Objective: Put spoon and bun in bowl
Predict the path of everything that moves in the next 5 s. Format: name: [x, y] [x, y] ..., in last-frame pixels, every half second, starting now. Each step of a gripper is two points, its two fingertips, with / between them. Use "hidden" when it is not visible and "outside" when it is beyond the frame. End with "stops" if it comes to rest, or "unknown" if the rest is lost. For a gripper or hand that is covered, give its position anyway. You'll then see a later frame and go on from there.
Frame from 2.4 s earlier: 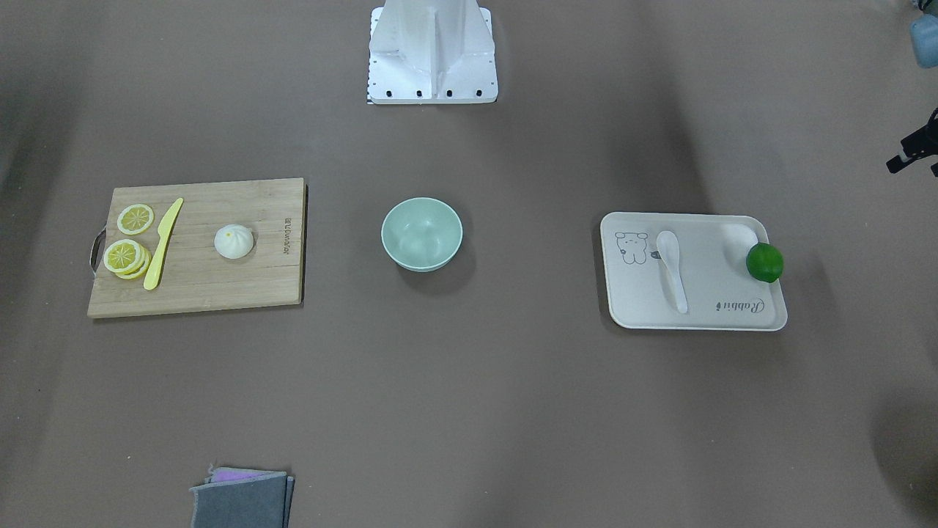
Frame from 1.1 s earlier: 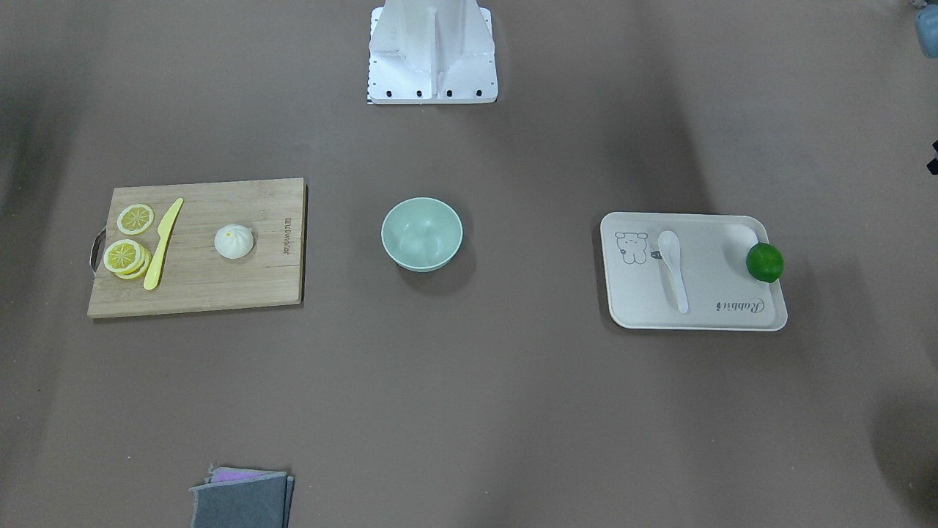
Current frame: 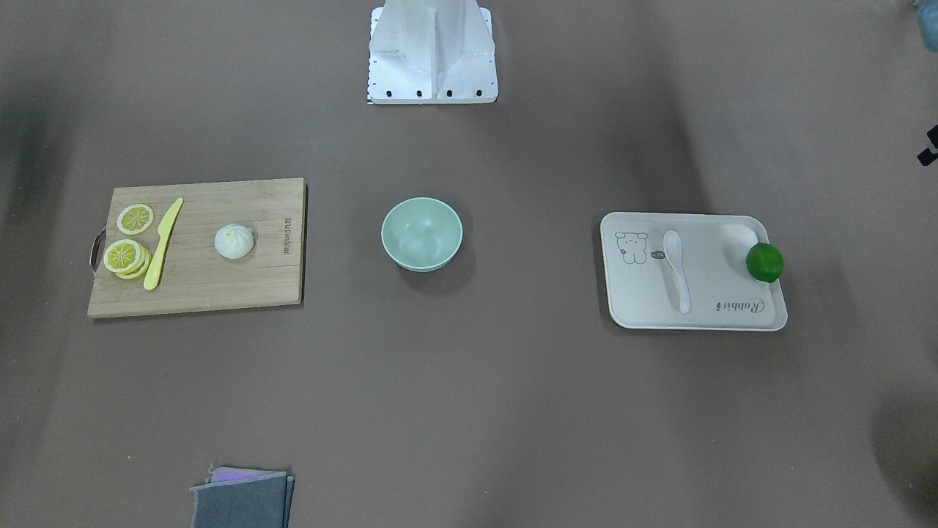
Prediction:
white spoon: [676, 268] [676, 268] [674, 268] [673, 268] [673, 268] [674, 268] [674, 268] [674, 268] [674, 268] [662, 267] [648, 266]
robot's left gripper: outside/[917, 159] outside/[933, 155] outside/[937, 155] outside outside/[934, 163] [898, 210]/[850, 208] [795, 262]/[746, 265] [741, 287]/[697, 289] [704, 283]/[666, 284] [689, 281]/[657, 281] [671, 279]/[663, 279]
robot's right gripper: outside outside outside outside outside [70, 245]/[6, 263] [195, 224]/[137, 240] [255, 209]/[202, 223] [265, 212]/[212, 225] [262, 221]/[219, 231] [266, 229]/[225, 239]

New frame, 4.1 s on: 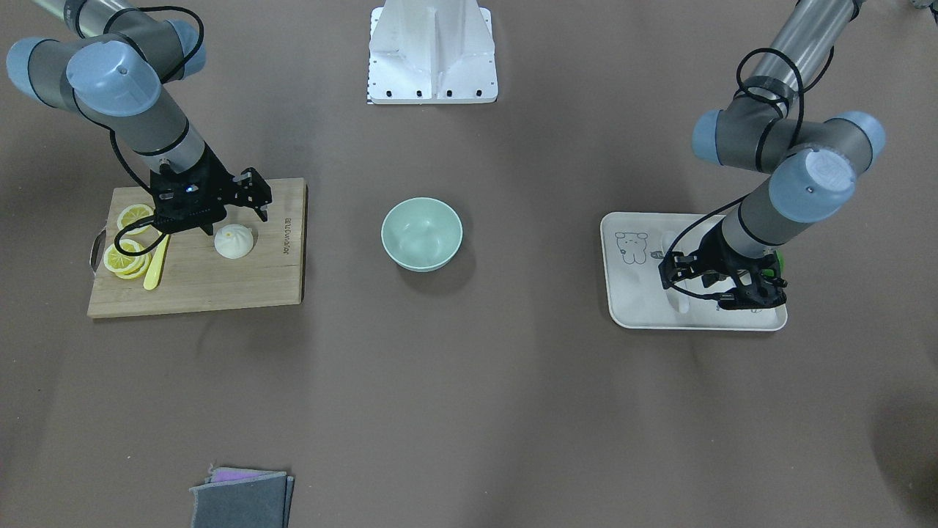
white spoon: [674, 268] [660, 267] [646, 266] [600, 258] [568, 252] [535, 245] [486, 242] [453, 246] [428, 249] stops
white steamed bun: [233, 241] [233, 241] [233, 241] [233, 241] [233, 241] [233, 241] [244, 237] [282, 229] [327, 221] [376, 214] [404, 215]
robot's left gripper: [700, 283]/[663, 283] [688, 281]/[657, 281] [667, 278]/[659, 278] [599, 274]/[591, 275] [566, 265]/[558, 266] [544, 260]/[536, 261] [495, 254]/[486, 255] [447, 254]/[439, 256] [464, 236]/[431, 240] [614, 229]/[567, 233] [661, 217]/[616, 219]
robot's right gripper: [265, 213]/[213, 226] [263, 222]/[220, 232] [266, 230]/[225, 239] [263, 232]/[223, 241] [244, 240]/[219, 245] [238, 242]/[228, 244] [245, 238]/[239, 239] [280, 232]/[276, 233] [330, 220]/[325, 222] [394, 210]/[389, 212] [428, 216]/[406, 221]

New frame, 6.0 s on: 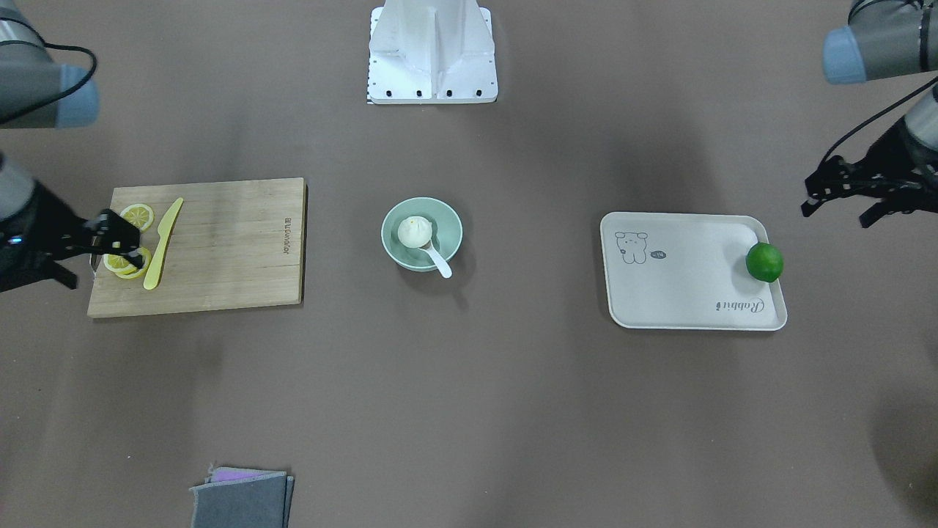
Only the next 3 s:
robot's left gripper: [864, 223]/[809, 212] outside/[907, 184] outside/[913, 170] outside/[924, 165] outside/[917, 152] outside/[935, 148] outside/[937, 146]
robot's right gripper: [134, 259]/[72, 277] outside outside outside outside stops

